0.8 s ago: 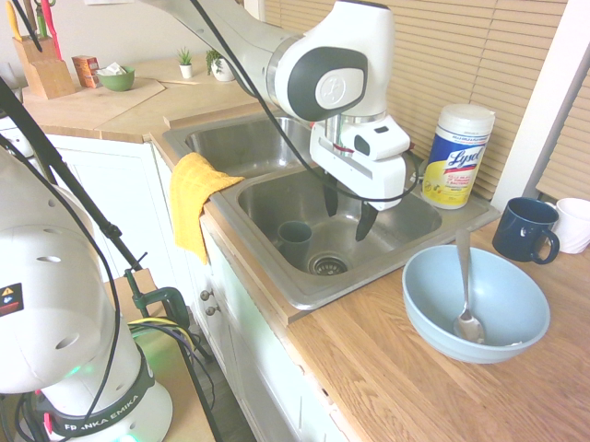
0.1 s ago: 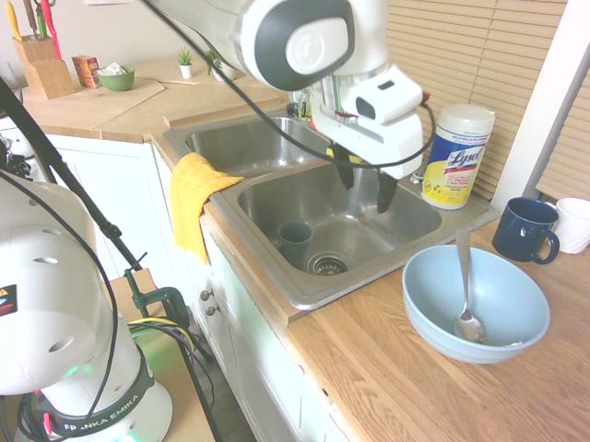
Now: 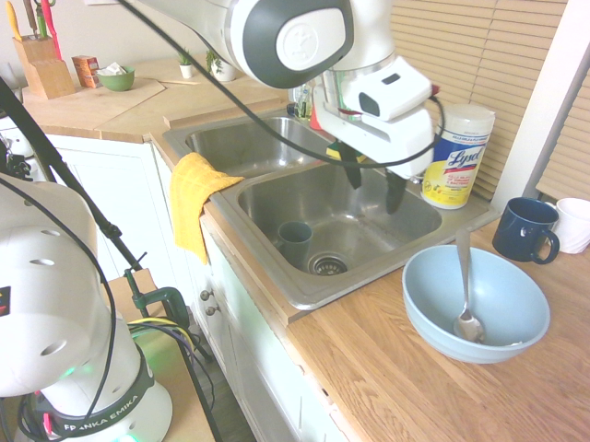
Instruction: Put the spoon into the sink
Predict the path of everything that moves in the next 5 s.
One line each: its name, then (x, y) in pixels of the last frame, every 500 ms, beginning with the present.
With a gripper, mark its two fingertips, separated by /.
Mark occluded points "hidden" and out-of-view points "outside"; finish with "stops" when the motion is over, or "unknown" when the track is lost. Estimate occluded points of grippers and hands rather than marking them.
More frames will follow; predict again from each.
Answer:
metal spoon: (466, 295) (466, 295) (466, 295) (469, 295) (472, 294) (464, 290) (467, 266) (454, 229) (372, 183) (336, 219) (337, 251)
gripper: (393, 202)/(359, 178) (452, 249)/(409, 219) (487, 265)/(440, 238) (489, 282)/(451, 262) (474, 278)/(458, 270) (466, 281)/(463, 279) (480, 252)/(480, 252) (461, 211)/(461, 211) (368, 149)/(368, 149) (332, 207)/(332, 207) (338, 248)/(338, 248)

